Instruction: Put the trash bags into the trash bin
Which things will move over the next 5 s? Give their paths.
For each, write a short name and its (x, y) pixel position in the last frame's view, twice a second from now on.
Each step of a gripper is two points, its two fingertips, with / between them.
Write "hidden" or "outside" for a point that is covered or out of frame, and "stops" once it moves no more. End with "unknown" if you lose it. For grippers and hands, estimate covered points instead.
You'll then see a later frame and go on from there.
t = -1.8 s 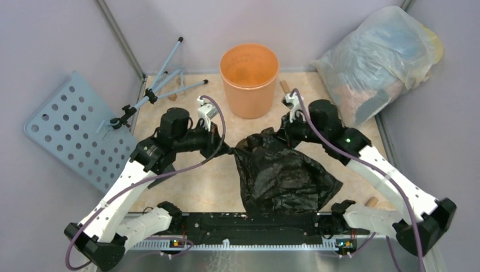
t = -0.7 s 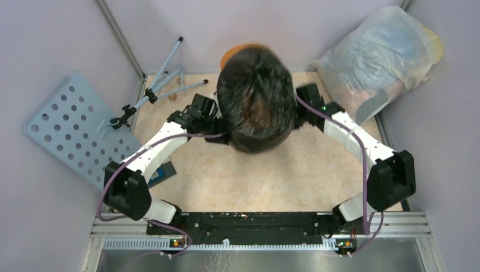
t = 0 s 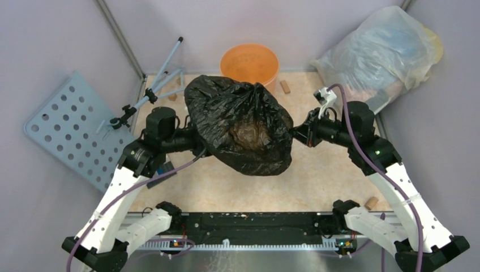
black trash bag: (240, 125) (246, 134) (237, 138) (238, 140) (242, 137) (251, 123) (251, 105) (251, 90) (251, 81) (250, 73) (250, 71)
robot's left gripper: (226, 148)/(226, 148) (231, 152)/(231, 152) (233, 157)/(233, 157) (233, 159)/(233, 159) (232, 159)/(232, 159) (229, 162)/(229, 162) (222, 141)/(222, 141) (232, 71)/(232, 71) (241, 16)/(241, 16) (237, 16)/(237, 16) (231, 18)/(231, 18)
robot's right gripper: (289, 132)/(290, 132) (288, 132)/(301, 116) (260, 121)/(269, 102) (255, 117)/(264, 98) (252, 115)/(252, 113) (283, 86)/(284, 86) (286, 77)/(287, 77) (271, 41)/(271, 41) (261, 44)/(261, 43) (261, 53)/(264, 53) (264, 50)/(282, 45)

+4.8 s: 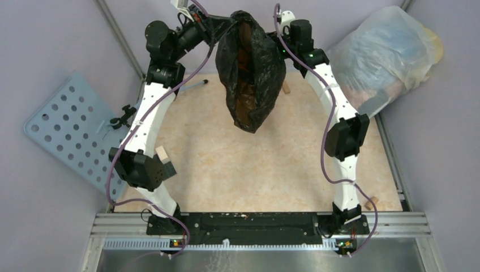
black trash bag: (250, 70) (250, 72) (252, 74) (261, 83) (264, 102) (265, 115) (267, 128) stops
orange trash bin: (249, 80) (249, 80) (249, 81) (249, 92) (251, 112) (253, 124) (256, 135) stops
robot's left gripper: (233, 19)/(233, 19) (226, 18)/(226, 18) (225, 25)/(225, 25) (228, 34)/(228, 34) (225, 49)/(225, 49) (222, 66)/(222, 66) (224, 71)/(224, 71) stops
robot's right gripper: (261, 54)/(275, 49) (268, 51)/(286, 47) (268, 69)/(279, 68) (273, 73)/(275, 73) (275, 94)/(276, 93) (277, 112)/(279, 112) (277, 109)/(285, 107) (282, 97)/(303, 91) (301, 87)/(327, 80) (283, 118)/(302, 103) (265, 130)/(285, 113)

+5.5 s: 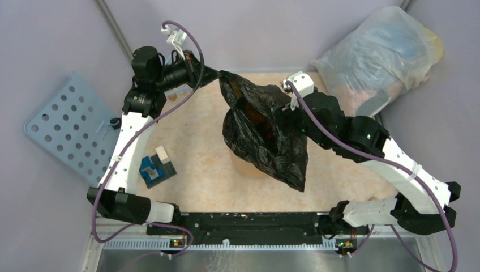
black trash bag: (266, 130) (265, 127) (259, 127) (252, 132) (256, 130) (260, 129) (262, 136) (264, 143) (265, 141) (265, 138) (264, 131)
robot's left gripper: (221, 73)/(221, 73) (220, 74)/(220, 74) (212, 78)/(212, 78) (212, 97)/(212, 97) (227, 95)/(227, 95) (226, 92)/(226, 92) (224, 95)/(224, 95) (229, 96)/(229, 96) (235, 87)/(235, 87) (233, 82)/(233, 82) (229, 80)/(229, 80)
robot's right gripper: (276, 121)/(298, 109) (294, 115)/(300, 112) (265, 121)/(266, 121) (269, 116)/(270, 116) (284, 109)/(288, 107) (282, 88)/(301, 78) (269, 65)/(271, 64) (257, 118)/(258, 117) (269, 89)/(280, 84) (254, 130)/(271, 110) (269, 127)/(290, 110)

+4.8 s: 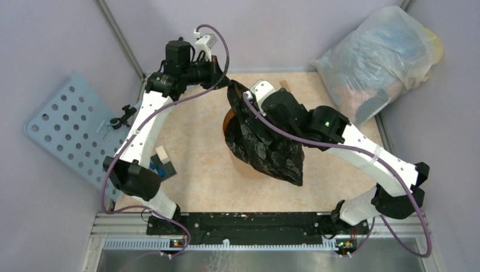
black trash bag: (264, 137) (263, 119) (258, 111) (257, 113) (258, 114) (259, 115) (254, 116) stops
robot's left gripper: (231, 82)/(231, 82) (226, 75)/(226, 75) (219, 70)/(219, 70) (218, 72)/(218, 72) (218, 74)/(218, 74) (216, 74)/(216, 74) (216, 74)/(216, 74) (215, 74)/(215, 74) (216, 80)/(216, 80) stops
robot's right gripper: (263, 130)/(282, 111) (286, 109)/(298, 102) (269, 93)/(271, 92) (263, 94)/(278, 89) (281, 102)/(306, 94) (288, 124)/(312, 118) (276, 128)/(280, 127) (268, 122)/(271, 122) (275, 109)/(296, 102) (254, 133)/(272, 113) (277, 120)/(283, 115)

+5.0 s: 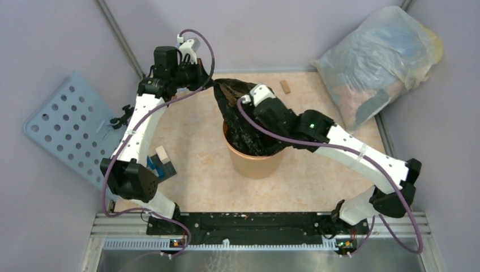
robot's left gripper: (215, 83)/(215, 83) (210, 90)/(210, 90) (210, 105)/(210, 105) (205, 101)/(212, 101) (195, 101)/(210, 101) (203, 112)/(216, 105) (208, 109)/(216, 100) (214, 107)/(214, 107) (215, 121)/(215, 121) (218, 131)/(218, 131) (205, 125)/(216, 122)
robot's right gripper: (278, 119)/(283, 115) (303, 98)/(303, 98) (304, 108)/(306, 108) (295, 108)/(313, 105) (292, 119)/(308, 117) (291, 130)/(306, 129) (295, 114)/(314, 114) (304, 112)/(309, 112) (304, 127)/(307, 128) (295, 134)/(302, 134) (291, 135)/(302, 134)

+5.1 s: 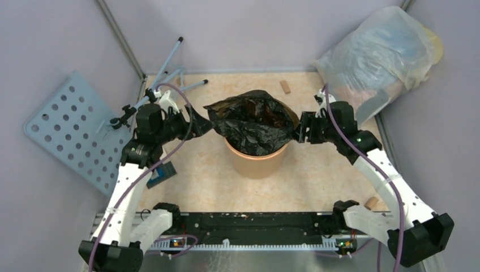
black trash bag: (254, 122) (254, 122) (254, 122) (254, 122) (254, 122) (255, 121) (258, 114) (259, 108) stops
orange trash bin: (257, 137) (257, 137) (257, 137) (257, 137) (257, 137) (257, 136) (257, 131) (255, 125) stops
robot's left gripper: (201, 127)/(214, 124) (198, 131)/(212, 130) (207, 144)/(217, 142) (209, 149)/(219, 146) (210, 149)/(220, 146) (210, 150)/(220, 147) (210, 149)/(220, 146) (208, 148)/(219, 145) (203, 146)/(216, 144) (192, 132)/(208, 131) (194, 118)/(211, 114)
robot's right gripper: (292, 134)/(306, 133) (305, 117)/(322, 114) (287, 105)/(303, 97) (271, 103)/(286, 92) (266, 108)/(279, 96) (267, 106)/(274, 99) (277, 102)/(279, 101) (281, 101)/(285, 100) (278, 106)/(292, 104) (276, 99)/(299, 94) (279, 96)/(300, 92)

